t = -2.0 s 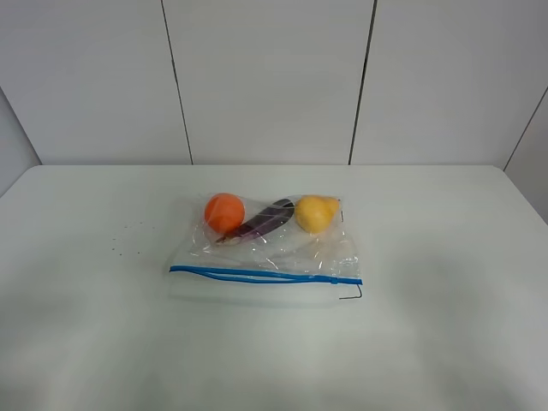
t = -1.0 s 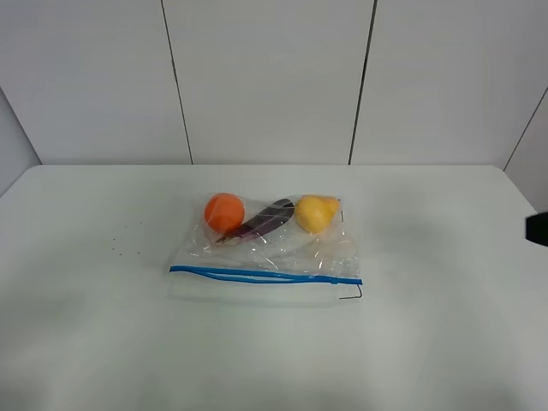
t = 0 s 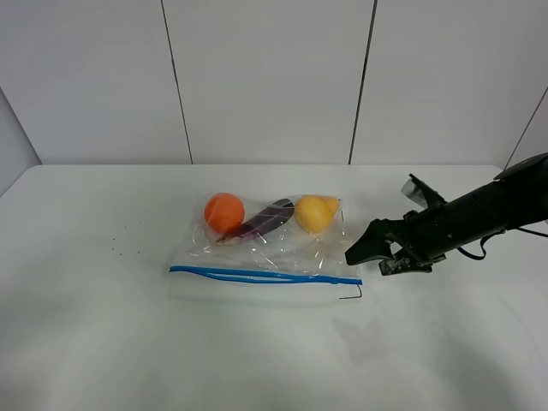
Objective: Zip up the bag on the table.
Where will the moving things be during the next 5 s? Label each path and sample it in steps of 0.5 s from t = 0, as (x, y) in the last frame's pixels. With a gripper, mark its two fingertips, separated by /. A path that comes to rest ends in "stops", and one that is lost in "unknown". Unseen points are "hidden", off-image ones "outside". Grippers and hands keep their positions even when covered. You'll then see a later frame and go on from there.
right gripper: (346, 260)/(380, 271) (351, 260)/(376, 274) (346, 258)/(369, 273) (341, 255)/(361, 273) (337, 253)/(354, 272) (333, 252)/(348, 271) (326, 257)/(340, 272) (330, 259)/(346, 273) (328, 259)/(342, 273) (329, 262)/(338, 272) (333, 265)/(337, 271)

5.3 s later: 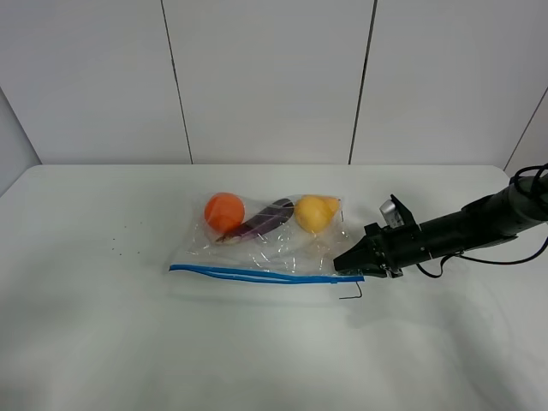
clear zip bag with blue zipper and produce inside: (267, 238) (267, 235) (267, 232) (267, 226) (265, 212) (261, 206) stops
right gripper: (335, 266)/(337, 271) (333, 262)/(335, 266) (331, 258)/(333, 262) (331, 250)/(332, 255) (330, 226)/(331, 230) (309, 205)/(310, 210) (307, 200)/(308, 204) (307, 199)/(308, 204) (307, 201)/(308, 205) stops

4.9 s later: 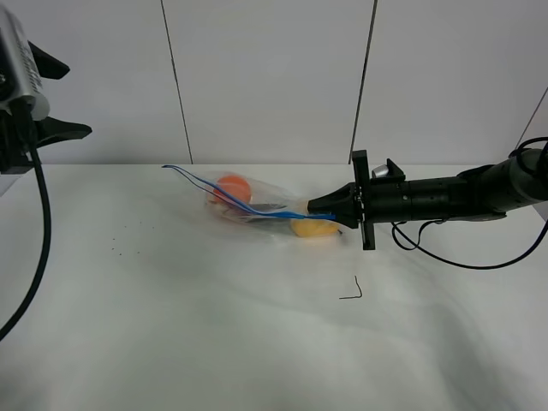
left gripper: (69, 69)/(92, 130) (199, 78)/(210, 146) (263, 131)/(271, 191) (312, 180)/(318, 231) (313, 186)/(319, 232) (311, 191)/(317, 231) (309, 196)/(315, 230) (308, 205)/(312, 225) (306, 205)/(309, 221) (306, 208)/(308, 217) (307, 212)/(308, 215)

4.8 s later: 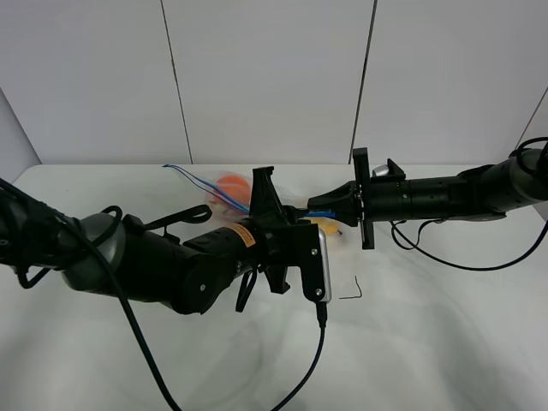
left gripper: (307, 212)/(308, 215) (307, 212)/(308, 215) (305, 210)/(306, 214) (277, 202)/(278, 207) (249, 195)/(250, 199) (207, 177)/(209, 182) (175, 171)/(176, 174) (166, 170)/(168, 174) (150, 172)/(158, 181) (142, 190)/(154, 202) (134, 210)/(149, 225)

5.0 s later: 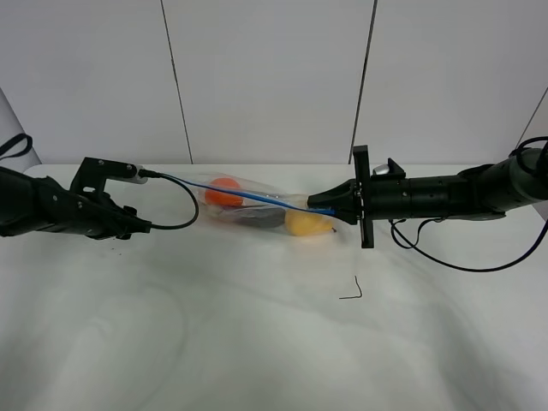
clear zip bag with blue zipper and produce inside: (256, 205) (256, 205) (256, 205) (256, 205) (256, 205) (256, 206) (256, 206) (256, 206) (256, 206) (254, 212) (253, 217)
left gripper: (134, 212)/(149, 227) (123, 231)/(159, 234) (102, 241)/(148, 239) (72, 244)/(121, 242) (42, 250)/(97, 246) (14, 256)/(75, 252) outside outside outside outside outside
right gripper: (307, 200)/(308, 205) (307, 200)/(308, 205) (307, 201)/(308, 205) (307, 202)/(308, 206) (307, 203)/(308, 207) (307, 204)/(308, 208) (307, 204)/(308, 208) (307, 204)/(308, 208) (307, 204)/(308, 208) (305, 200)/(311, 219) (303, 196)/(313, 231)

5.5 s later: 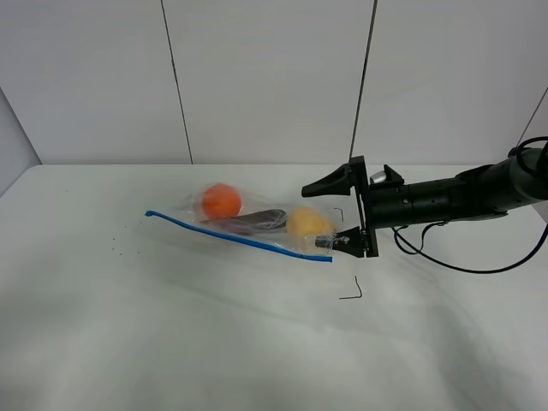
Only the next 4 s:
clear zip bag with blue zipper and produce inside: (251, 223) (248, 237) (247, 245) stops
right gripper: (301, 193)/(315, 242) (340, 199)/(376, 223) (374, 197)/(424, 202) (401, 195)/(455, 192) (442, 245)/(498, 240) (499, 328)/(543, 326) (522, 347)/(546, 351) outside outside

